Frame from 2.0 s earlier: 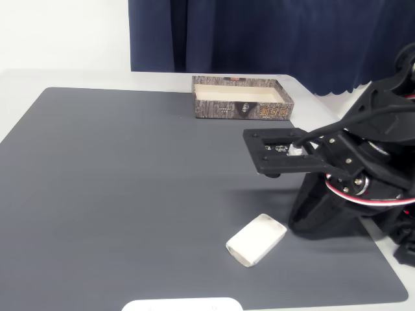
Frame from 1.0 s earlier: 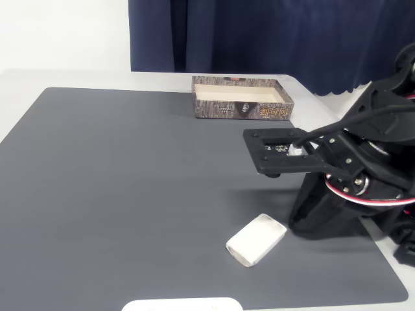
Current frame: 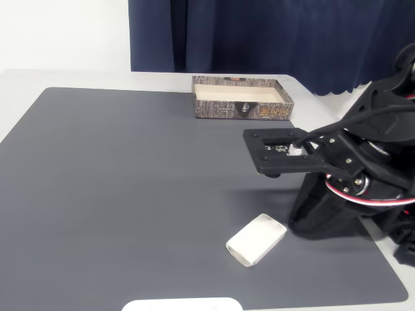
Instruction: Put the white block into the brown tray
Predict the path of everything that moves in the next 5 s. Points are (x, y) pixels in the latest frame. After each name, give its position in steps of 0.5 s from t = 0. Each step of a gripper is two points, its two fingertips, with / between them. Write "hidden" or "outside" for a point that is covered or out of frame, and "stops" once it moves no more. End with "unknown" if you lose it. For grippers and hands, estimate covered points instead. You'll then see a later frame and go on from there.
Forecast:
gripper: (300, 227)/(301, 229) (303, 229)/(303, 229) (307, 205)/(307, 205) (277, 219)/(277, 219) (267, 224)/(267, 224) (262, 222)/(262, 222) (262, 222)/(279, 234) (258, 217)/(284, 237) (246, 217)/(281, 242) (241, 222)/(276, 248) (240, 230)/(273, 253)

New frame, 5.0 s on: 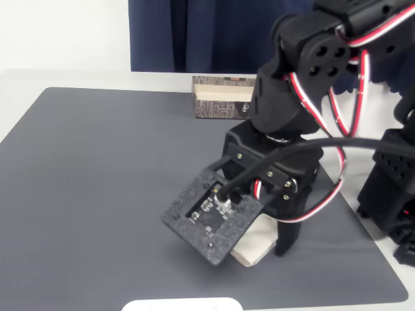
white block: (256, 240) (256, 240) (255, 240) (248, 229) (243, 153) (239, 89) (238, 71) (242, 79) (240, 87) (235, 95) (234, 99)
gripper: (240, 230)/(273, 253) (239, 232)/(270, 254) (241, 235)/(262, 251) (239, 224)/(257, 239) (227, 152)/(234, 164) (237, 77)/(238, 85) (236, 67)/(236, 74) (240, 78)/(243, 84) (236, 84)/(239, 91) (233, 92)/(235, 98) (232, 98)/(234, 104)

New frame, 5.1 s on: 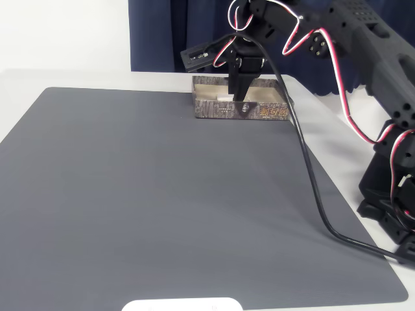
gripper: (231, 97)/(234, 103) (227, 94)/(235, 110) (222, 75)/(227, 92) (232, 82)/(232, 82) (253, 128)/(253, 128) (314, 189)/(314, 189) (315, 215)/(315, 215) (289, 233)/(289, 233) (300, 236)/(300, 236) (303, 234)/(303, 234) (302, 233)/(302, 233)

